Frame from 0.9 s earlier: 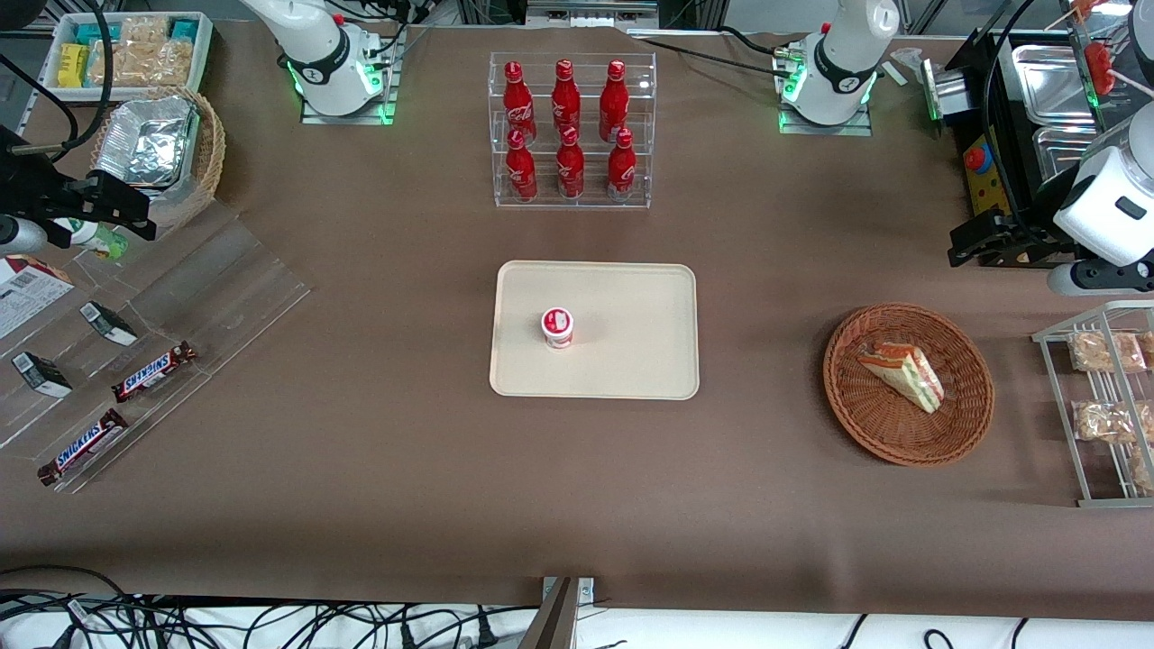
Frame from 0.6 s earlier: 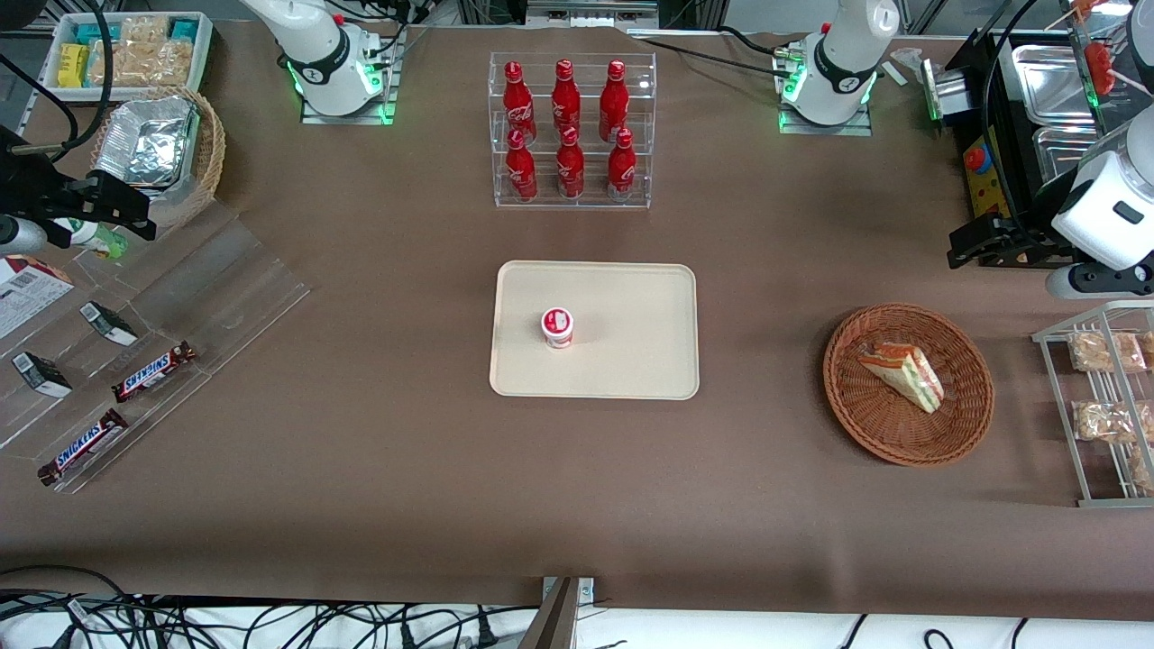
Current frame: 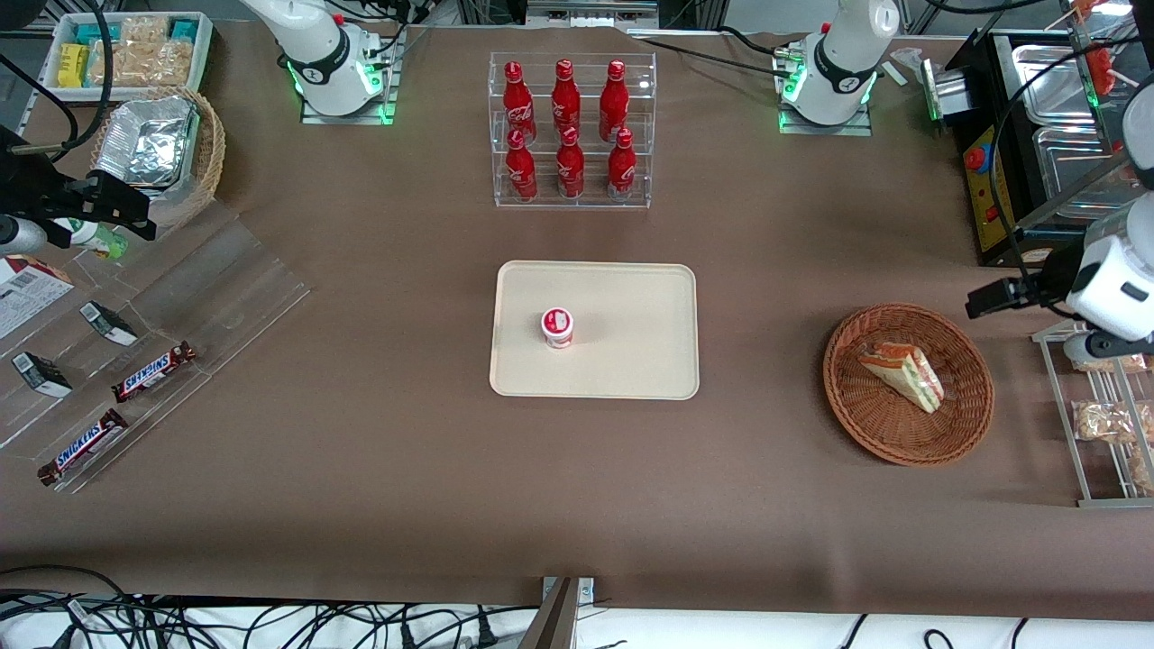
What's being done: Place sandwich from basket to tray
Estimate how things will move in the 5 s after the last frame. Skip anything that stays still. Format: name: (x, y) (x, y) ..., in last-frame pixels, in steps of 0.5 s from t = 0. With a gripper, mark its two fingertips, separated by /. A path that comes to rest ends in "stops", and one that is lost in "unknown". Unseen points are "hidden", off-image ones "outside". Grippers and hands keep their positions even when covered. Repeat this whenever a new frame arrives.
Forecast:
wrapped triangular sandwich: (905, 375) (905, 375) (905, 375) (905, 375) (905, 375) (905, 375) (905, 377) (918, 380) (924, 374) (869, 353) (798, 335)
gripper: (971, 313)/(1036, 302) (941, 352)/(990, 326) (922, 367)/(961, 336) (912, 381)/(945, 346) (899, 388)/(929, 352) (888, 386)/(917, 351) (894, 380)/(907, 363) (915, 377)/(921, 370) (923, 366)/(931, 360) (860, 342)/(870, 338) (785, 319)/(795, 317)

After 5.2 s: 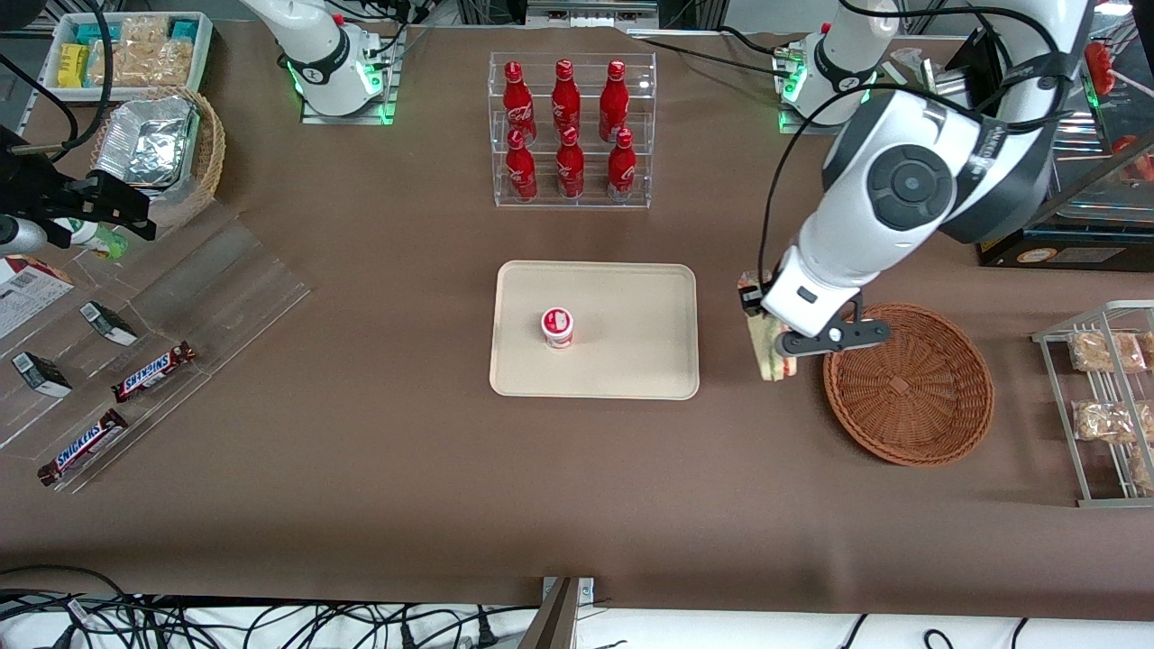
wrapped triangular sandwich: (768, 328) (713, 321) (680, 322) (663, 319) (648, 315) stops
gripper: (762, 314)/(772, 312) (702, 301)/(712, 301) (667, 309)/(676, 309) (654, 301)/(663, 302) (640, 303)/(648, 303) (635, 299)/(651, 299) (626, 303)/(673, 304) (702, 328)/(758, 316) (777, 338)/(837, 317) (841, 321)/(905, 305) (915, 277)/(985, 272)

